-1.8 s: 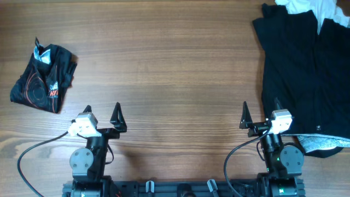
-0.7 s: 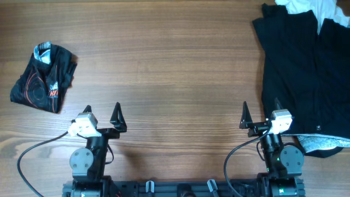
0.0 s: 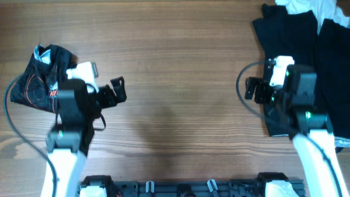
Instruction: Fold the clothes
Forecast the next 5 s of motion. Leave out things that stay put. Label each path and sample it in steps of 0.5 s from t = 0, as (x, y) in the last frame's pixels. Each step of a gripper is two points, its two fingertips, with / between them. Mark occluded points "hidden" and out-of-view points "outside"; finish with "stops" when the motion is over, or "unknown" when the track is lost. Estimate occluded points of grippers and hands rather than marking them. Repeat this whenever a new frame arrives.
black shorts: (309, 74) (308, 73) (304, 73) (287, 82) (243, 79) (232, 81) (189, 75) (152, 68) (144, 78) (139, 85) (139, 85)
light blue denim shorts: (325, 99) (324, 97) (309, 92) (293, 90) (290, 90) (290, 90) (290, 90) (290, 90) (311, 92) (324, 96) (324, 99)
white garment: (317, 18) (317, 18) (318, 18) (313, 25) (312, 27) (312, 27) (312, 27) (312, 27) (320, 30) (326, 32) (326, 32)
plain black garment: (309, 88) (305, 84) (284, 74) (264, 74) (262, 74) (262, 74) (262, 74) (262, 74) (288, 88) (306, 99) (306, 100)
robot's left gripper: (95, 85)/(122, 80) (97, 78)/(124, 72) (97, 76)/(124, 70) (99, 75)/(125, 69) (102, 71)/(128, 66) (145, 81)/(165, 80) (70, 46)/(87, 35) (123, 100)/(142, 91) (110, 130)/(132, 119) (101, 113)/(124, 101) (102, 113)/(125, 99)
robot's right gripper: (247, 80)/(276, 81) (258, 108)/(280, 119) (260, 77)/(260, 77) (229, 75)/(230, 75) (148, 62)/(157, 57) (234, 62)/(260, 72) (247, 69)/(268, 76) (224, 77)/(225, 77) (312, 106)/(313, 107) (218, 48)/(241, 48) (156, 34)/(176, 28)

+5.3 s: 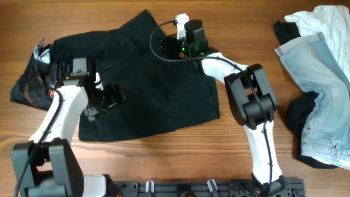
black shorts: (139, 85) (155, 78) (167, 72) (170, 72) (166, 70) (162, 69) (161, 70) (166, 71) (173, 72) (174, 74) (167, 81)
robot's left gripper: (103, 113)/(125, 100) (103, 114)/(125, 101) (106, 113)/(128, 99) (116, 117)/(118, 116) (116, 129)/(116, 129) (96, 92)/(96, 92) (89, 80)/(89, 80) (80, 89)/(92, 70) (93, 101)/(110, 83) (119, 86)/(127, 80) (116, 91)/(116, 91)
robot's right gripper: (156, 39)/(176, 33) (166, 46)/(168, 45) (212, 38)/(239, 38) (236, 97)/(257, 116) (238, 120)/(238, 121) (274, 65)/(274, 65) (237, 34)/(237, 34) (200, 35)/(212, 36) (220, 70)/(230, 71) (213, 59)/(223, 59) (168, 91)/(171, 90)

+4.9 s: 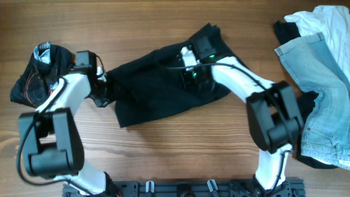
black shorts: (172, 79) (144, 87) (157, 86) (173, 86) (155, 86) (106, 81) (58, 75) (46, 78) stops
robot's left gripper: (122, 95)/(123, 94) (108, 69)/(109, 68) (131, 67)/(131, 67) (174, 55)/(188, 49) (142, 56)/(162, 45) (158, 65)/(158, 65) (40, 37)/(40, 37) outside (121, 83)/(146, 78) (99, 98)/(127, 89) (97, 106)/(123, 95)
robot's right gripper: (180, 82)/(184, 82) (141, 101)/(147, 99) (207, 97)/(213, 97) (220, 90)/(226, 90) (194, 87)/(200, 86) (193, 97)/(200, 97) (217, 54)/(226, 54) (217, 55)/(226, 56) (229, 60)/(255, 64) (248, 69)/(276, 76) (248, 98)/(254, 124)

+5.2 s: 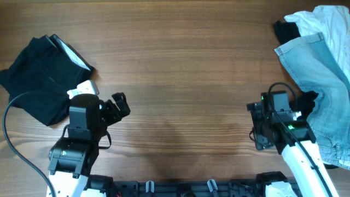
robot's left gripper: (98, 106)/(123, 95) (99, 107)/(124, 96) (100, 108)/(125, 97) (100, 108)/(126, 97) (100, 108)/(126, 97) (94, 112)/(120, 102) (89, 106)/(116, 103) stops
robot's right gripper: (253, 109)/(259, 136) (260, 97)/(280, 114) (241, 107)/(272, 98) (246, 103)/(277, 98) stops

